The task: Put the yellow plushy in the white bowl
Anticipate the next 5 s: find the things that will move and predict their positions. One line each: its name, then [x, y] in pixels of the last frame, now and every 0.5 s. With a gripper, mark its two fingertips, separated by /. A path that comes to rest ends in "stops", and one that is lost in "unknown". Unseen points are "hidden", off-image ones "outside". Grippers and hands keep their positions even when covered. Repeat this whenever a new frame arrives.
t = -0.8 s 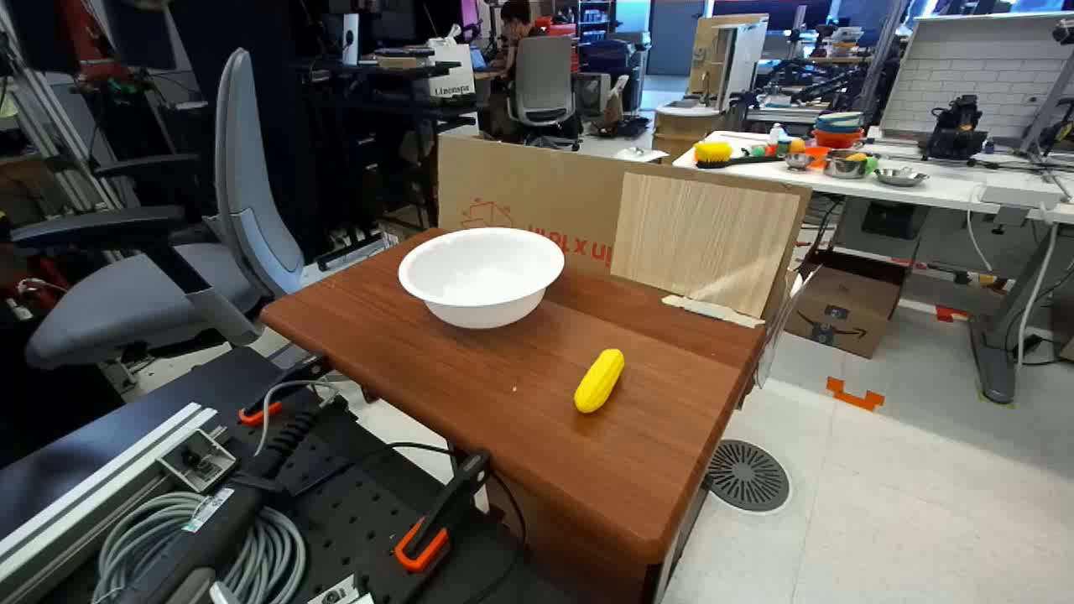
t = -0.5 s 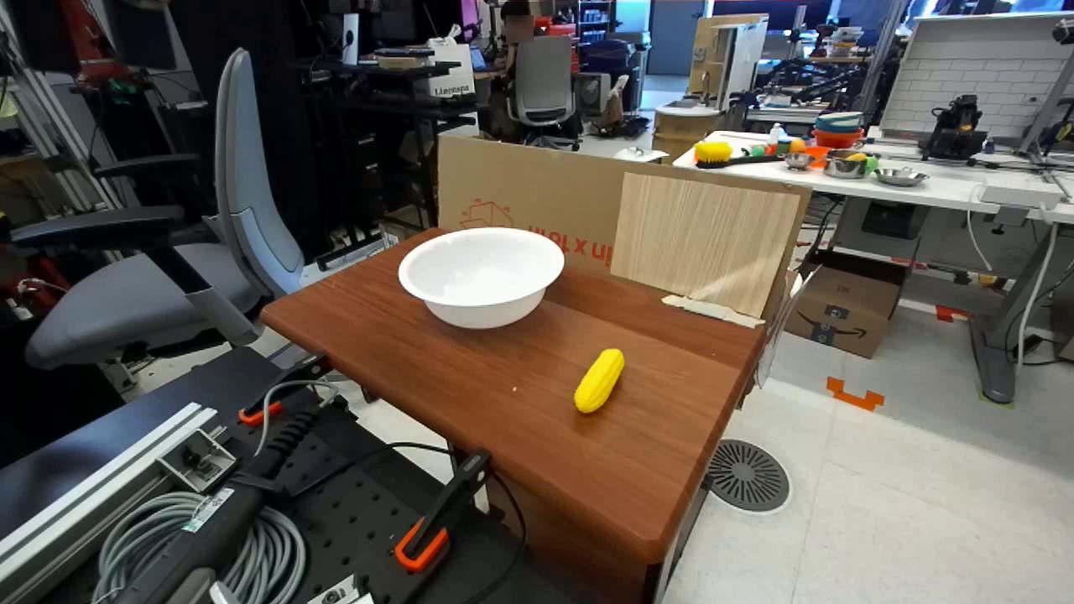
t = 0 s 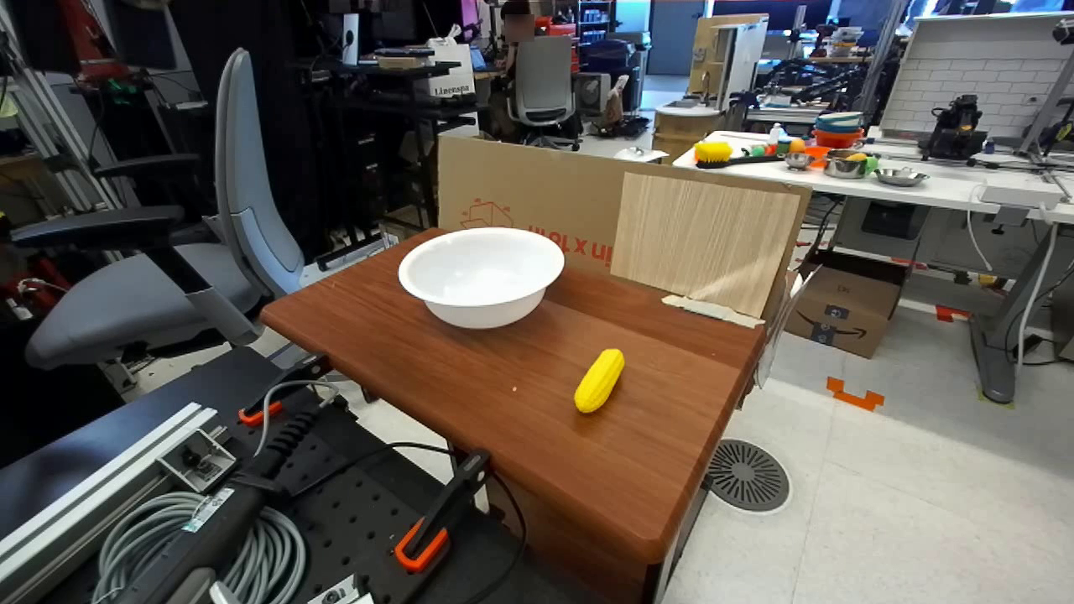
yellow corn plushy: [599, 381] [599, 381] [599, 381] [599, 381] [599, 381] [599, 381] [599, 381] [599, 381] [613, 383] [580, 277] [482, 144]
gripper: [147, 62]/[61, 69] [147, 64]/[62, 70] [368, 75]/[251, 92] [530, 197]/[438, 181] [592, 282]/[517, 256] [608, 328]/[533, 291] [614, 393]/[542, 348] [648, 403]/[581, 362] [645, 408]/[616, 389] [610, 284]/[586, 273] [500, 139]/[480, 134]

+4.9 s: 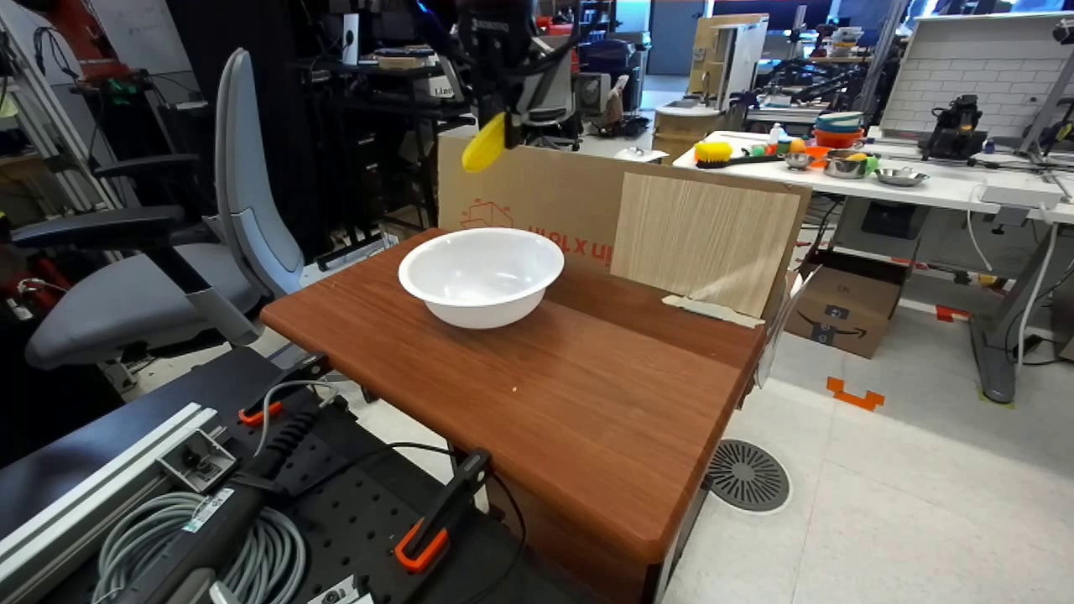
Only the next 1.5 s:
yellow corn plushy: [485, 143] [464, 157] [476, 208] [501, 265]
gripper: [514, 148]/[492, 143] [481, 149]/[463, 144] [500, 215]/[484, 208] [517, 243]/[497, 233]

